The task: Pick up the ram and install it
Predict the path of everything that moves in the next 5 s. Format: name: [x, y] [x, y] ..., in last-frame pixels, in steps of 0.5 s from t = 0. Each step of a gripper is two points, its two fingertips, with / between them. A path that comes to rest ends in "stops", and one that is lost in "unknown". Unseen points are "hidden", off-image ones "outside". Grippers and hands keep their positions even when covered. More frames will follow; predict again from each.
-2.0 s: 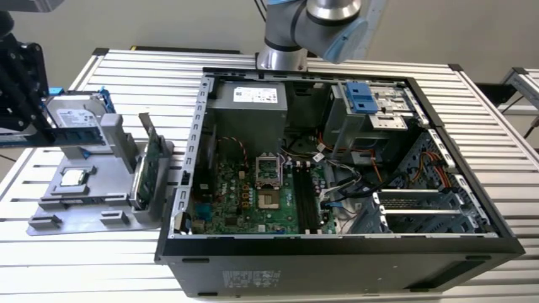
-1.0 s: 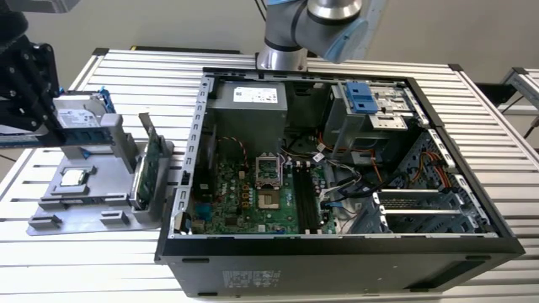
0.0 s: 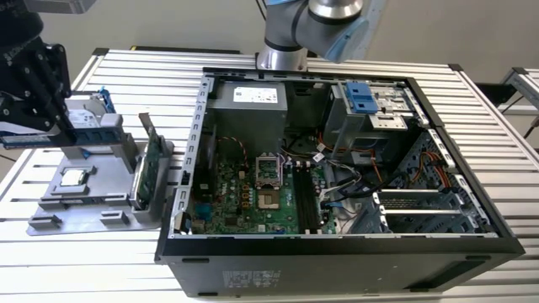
blue RAM stick: [57, 138] [63, 138] [72, 138] [80, 138] [89, 138] [97, 138] [106, 138] [119, 139] [129, 139] [137, 139] [146, 139]
gripper: [67, 143]/[67, 143] [73, 143]/[73, 143] [80, 143]/[80, 143] [88, 143]/[88, 143] [96, 143]/[96, 143] [105, 143]/[105, 143] [113, 143]/[113, 143] [121, 143]/[121, 143] [136, 143]/[136, 143] [145, 143]/[145, 143] [153, 143]/[153, 143]

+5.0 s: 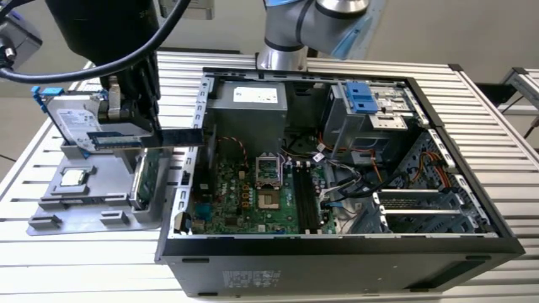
blue RAM stick: [146, 139] [155, 139] [164, 139] [175, 140] [188, 140] [200, 140] [213, 140] [226, 140] [238, 140] [251, 140] [262, 140]
gripper: [153, 143]/[153, 143] [162, 144]/[162, 144] [171, 144]/[171, 144] [182, 144]/[182, 144] [194, 144]/[194, 144] [206, 144]/[206, 144] [219, 144]/[219, 144] [231, 144]/[231, 144] [243, 144]/[243, 144] [254, 144]/[254, 144] [266, 145]/[266, 145]

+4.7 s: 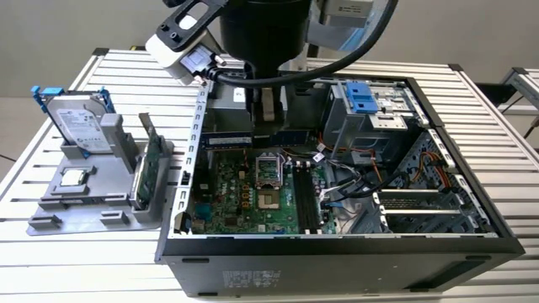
blue RAM stick: [255, 140] [266, 140] [277, 140] [288, 140] [299, 140] [309, 141] [318, 141] [326, 141] [334, 141] [339, 141] [344, 141]
gripper: [259, 144]/[259, 144] [270, 145]/[270, 145] [281, 145]/[281, 145] [291, 145]/[291, 145] [300, 145]/[300, 145] [311, 145]/[311, 145] [320, 145]/[320, 145] [327, 145]/[327, 145] [334, 145]/[334, 145] [340, 145]/[340, 145] [344, 145]/[344, 145]

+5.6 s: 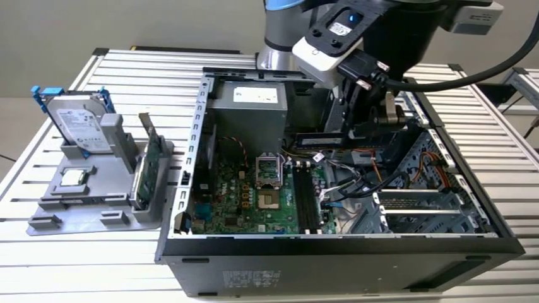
blue RAM stick: [349, 141] [350, 141] [352, 141] [355, 141] [357, 141] [362, 141] [365, 141] stops
gripper: [348, 145]/[348, 145] [350, 145]/[350, 145] [351, 145]/[351, 145] [353, 145]/[353, 145] [355, 145]/[355, 145] [358, 145]/[358, 145] [363, 145]/[363, 145] stops

